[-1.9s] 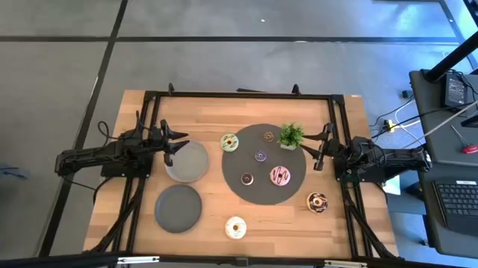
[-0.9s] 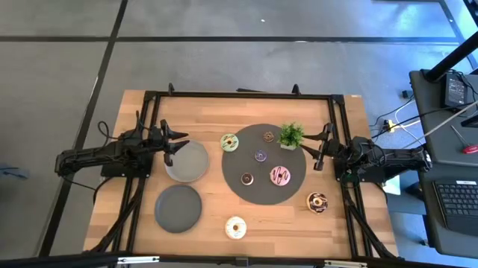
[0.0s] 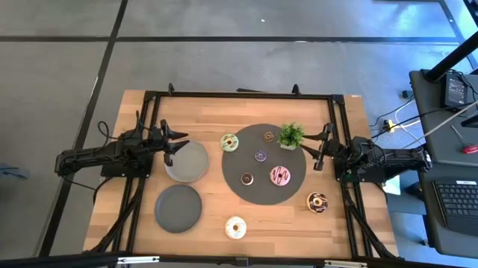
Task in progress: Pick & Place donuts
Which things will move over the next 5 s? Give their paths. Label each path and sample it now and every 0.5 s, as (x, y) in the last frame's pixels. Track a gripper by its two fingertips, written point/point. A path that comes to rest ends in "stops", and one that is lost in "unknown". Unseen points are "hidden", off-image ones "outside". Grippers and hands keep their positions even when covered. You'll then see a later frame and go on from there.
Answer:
robot's left gripper: (188, 136)/(189, 141) (188, 136)/(189, 141) (188, 136)/(189, 141) (188, 136)/(189, 141) (188, 136)/(189, 141) (188, 136)/(189, 141) (187, 133)/(188, 139) (188, 139)/(188, 147) (190, 135)/(190, 142) (207, 129)/(212, 135) (223, 135)/(227, 141)

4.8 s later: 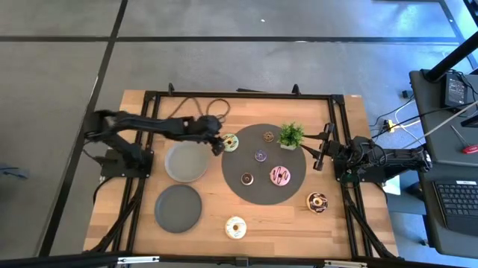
green frosted donut: (229, 142) (229, 142) (225, 142) (202, 143) (194, 146) (187, 149) stops
robot's left gripper: (220, 135)/(225, 141) (224, 137)/(228, 142) (226, 135)/(227, 137) (197, 140)/(198, 141) (184, 146)/(185, 147) (182, 146)/(183, 147) (181, 146)/(185, 148) (179, 145)/(185, 149) (198, 135)/(203, 139) (234, 155)/(235, 162) (247, 169)/(248, 175)

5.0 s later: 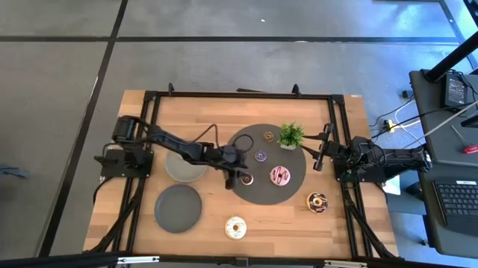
small chocolate donut: (247, 179) (246, 179) (234, 178) (218, 180) (191, 195) (181, 201) stops
robot's left gripper: (247, 169)/(248, 175) (247, 174)/(247, 179) (245, 176)/(244, 177) (213, 175)/(213, 176) (190, 194)/(190, 195) (180, 199)/(180, 199) (180, 198)/(180, 199) (177, 199)/(178, 202) (183, 191)/(185, 196) (218, 167)/(219, 173) (225, 156)/(226, 161)

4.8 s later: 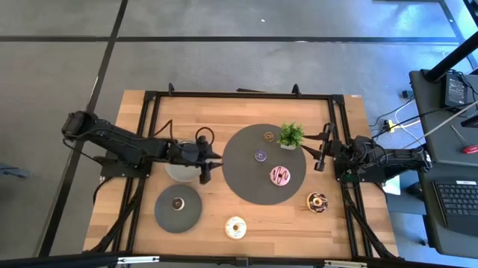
white frosted donut: (236, 228) (236, 228) (236, 228) (236, 227) (236, 226) (236, 224) (236, 223) (235, 220) (205, 176) (196, 168) (196, 167)
robot's left gripper: (223, 158)/(223, 164) (225, 160)/(226, 166) (236, 189)/(234, 195) (241, 219)/(238, 225) (239, 219)/(237, 225) (238, 213)/(237, 219) (238, 214)/(237, 219) (236, 215)/(236, 215) (200, 161)/(200, 161) (191, 160)/(191, 160) (194, 162)/(194, 162)

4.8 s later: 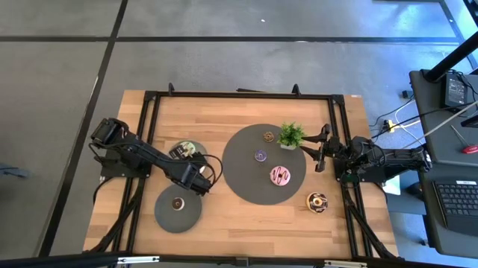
robot's left gripper: (193, 162)/(193, 162) (191, 162)/(191, 162) (192, 162)/(193, 163) (191, 160)/(194, 164) (190, 159)/(195, 164) (215, 158)/(219, 164) (240, 157)/(242, 164) (241, 147)/(243, 153) (256, 144)/(258, 151) stops

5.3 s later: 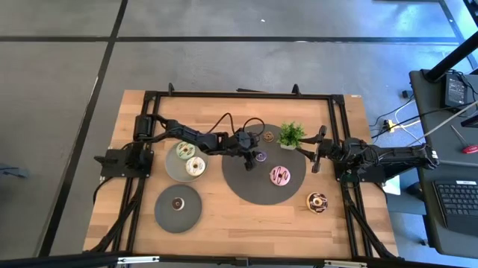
small purple donut: (261, 156) (261, 156) (260, 155) (247, 161) (216, 184) (197, 205) (192, 207) (187, 209) stops
robot's left gripper: (258, 147)/(260, 153) (257, 150)/(259, 156) (258, 153)/(259, 155) (248, 153)/(248, 153) (213, 183)/(213, 184) (193, 201)/(193, 201) (189, 204)/(189, 205) (188, 206)/(188, 207) (188, 206)/(188, 207) stops

